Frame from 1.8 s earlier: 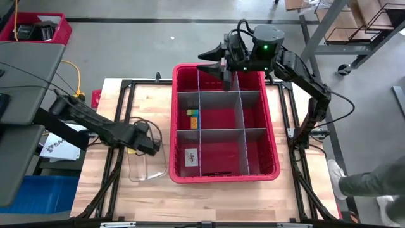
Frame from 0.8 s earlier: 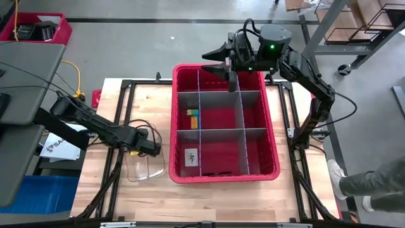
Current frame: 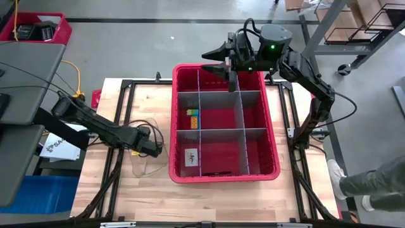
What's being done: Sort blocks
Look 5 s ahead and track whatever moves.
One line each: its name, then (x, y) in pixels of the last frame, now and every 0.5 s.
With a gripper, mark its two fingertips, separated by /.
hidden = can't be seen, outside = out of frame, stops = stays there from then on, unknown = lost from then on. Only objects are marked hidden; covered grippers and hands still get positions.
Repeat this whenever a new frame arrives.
thin wooden stick: (146, 162) (142, 151) (148, 108) (163, 94) (177, 81) (189, 71) (187, 78) (185, 84) stops
robot's left gripper: (147, 148)/(147, 148) (142, 135)/(142, 135) (149, 107)/(149, 107) (165, 74)/(165, 74) (187, 59)/(187, 59) (188, 61)/(192, 64) (180, 61)/(188, 67) (176, 66)/(181, 73) (159, 152)/(159, 152) (140, 192)/(140, 192) (138, 183)/(138, 183)
robot's right gripper: (202, 67)/(202, 57) (202, 67)/(202, 57) (205, 66)/(205, 55) (211, 66)/(211, 55) (209, 72)/(210, 61) (210, 73)/(210, 63) (210, 73)/(210, 63) (212, 73)/(212, 62) stops

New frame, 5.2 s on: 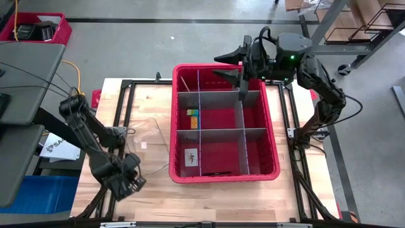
clear plastic container: (147, 147) (148, 146) (148, 144) (148, 142) (149, 141) (151, 139) (153, 136) (151, 145) (148, 160) (147, 165) (146, 169)
robot's left gripper: (135, 175)/(135, 175) (131, 189)/(131, 189) (151, 183)/(151, 183) (141, 164)/(141, 164) (128, 144)/(128, 144) (131, 134)/(131, 134) (140, 119)/(140, 119) (158, 161)/(158, 161) (156, 167)/(156, 167) (138, 191)/(138, 191) (140, 195)/(140, 195)

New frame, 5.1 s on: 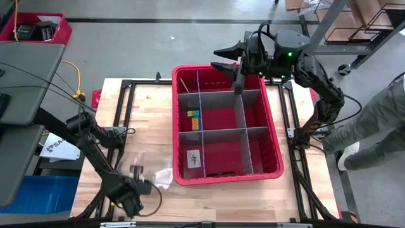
clear plastic container: (146, 170) (151, 141) (151, 139) (151, 139) (149, 128) (147, 117) stops
robot's left gripper: (140, 187)/(140, 187) (131, 148)/(131, 148) (141, 157)/(141, 157) (167, 173)/(167, 173) (145, 148)/(145, 148) (148, 148)/(148, 148) (131, 118)/(131, 118) (126, 124)/(126, 124) (127, 121)/(127, 121) (130, 134)/(130, 134) (138, 144)/(138, 144)
robot's right gripper: (212, 64)/(214, 54) (208, 65)/(210, 55) (203, 68)/(206, 58) (204, 67)/(206, 56) (204, 67)/(206, 56) (203, 81)/(204, 70) (203, 85)/(207, 77) (196, 79)/(202, 74) (198, 82)/(204, 77) stops

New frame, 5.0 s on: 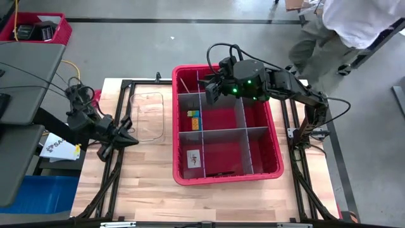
thin wooden stick: (185, 86) (185, 86) (185, 86) (185, 86) (185, 86) (185, 86) (185, 86) (185, 86) (185, 86) (189, 89) (193, 87)
robot's left gripper: (138, 144)/(138, 144) (157, 148)/(157, 148) (160, 141)/(159, 143) (159, 137)/(155, 145) (157, 126)/(154, 135) (171, 127)/(172, 137) (173, 129)/(174, 137) (163, 116)/(164, 125) stops
robot's right gripper: (198, 81)/(204, 77) (198, 82)/(204, 77) (198, 82)/(204, 77) (198, 82)/(204, 77) (199, 90)/(205, 86) (226, 128)/(227, 120) (226, 138)/(226, 130) (222, 133)/(222, 125) (221, 138)/(221, 131) (224, 136)/(224, 136) (221, 128)/(221, 128)

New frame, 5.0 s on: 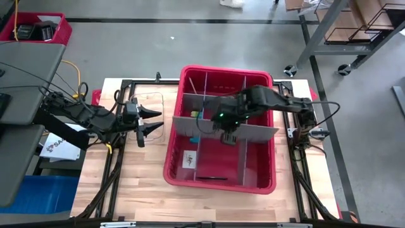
red plastic bin: (221, 129) (216, 130) (216, 130) (212, 130) (200, 135) (194, 137) stops
thin wooden stick: (193, 87) (194, 85) hidden (192, 85) (182, 89) (176, 91) stops
gray slotted divider: (225, 130) (228, 114) (230, 104) (240, 90) (247, 76) (258, 59) (272, 66) (275, 109) (260, 129) (258, 138) (259, 143)
gray slotted divider: (224, 105) (223, 104) (223, 104) (221, 105) (210, 109) (204, 111) stops
colorful toy blocks: (196, 124) (194, 125) (194, 125) (192, 125) (180, 128) (174, 130) stops
robot's left gripper: (162, 114)/(164, 123) (161, 117)/(163, 126) (180, 128)/(181, 138) (183, 132)/(183, 132) (166, 138)/(166, 138) (156, 138)/(156, 138) (153, 135)/(153, 135) (154, 135)/(154, 135) (156, 135)/(156, 135) stops
robot's right gripper: (221, 128)/(221, 128) (227, 115)/(227, 115) (231, 105)/(231, 105) (242, 88)/(242, 88) (254, 78)/(254, 78) (256, 67)/(256, 67) (274, 59)/(274, 59) (277, 105)/(277, 105) (262, 123)/(262, 123) (261, 126)/(267, 127) (254, 111)/(261, 109)

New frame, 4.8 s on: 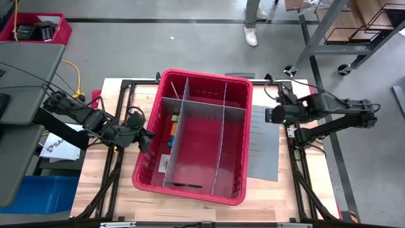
gray slotted divider: (203, 111) (203, 111) (202, 108) (200, 105) (199, 102) (214, 93) (229, 84) (244, 82) (260, 90) (271, 99) (261, 114)
robot's left gripper: (156, 135)/(156, 135) (161, 137)/(161, 137) (161, 137)/(161, 137) (161, 136)/(161, 136) (162, 134)/(162, 134) (161, 134)/(161, 134) (161, 133)/(161, 133) (159, 131)/(159, 131) (159, 129)/(159, 129) stops
robot's right gripper: (272, 120)/(280, 120) (240, 118)/(243, 110) (231, 112)/(233, 104) (228, 115)/(228, 113) (226, 103)/(226, 103) (233, 93)/(233, 93) (250, 89)/(250, 89) (262, 99)/(262, 99) (285, 87)/(285, 87) (280, 113)/(280, 113) (266, 132)/(266, 132)

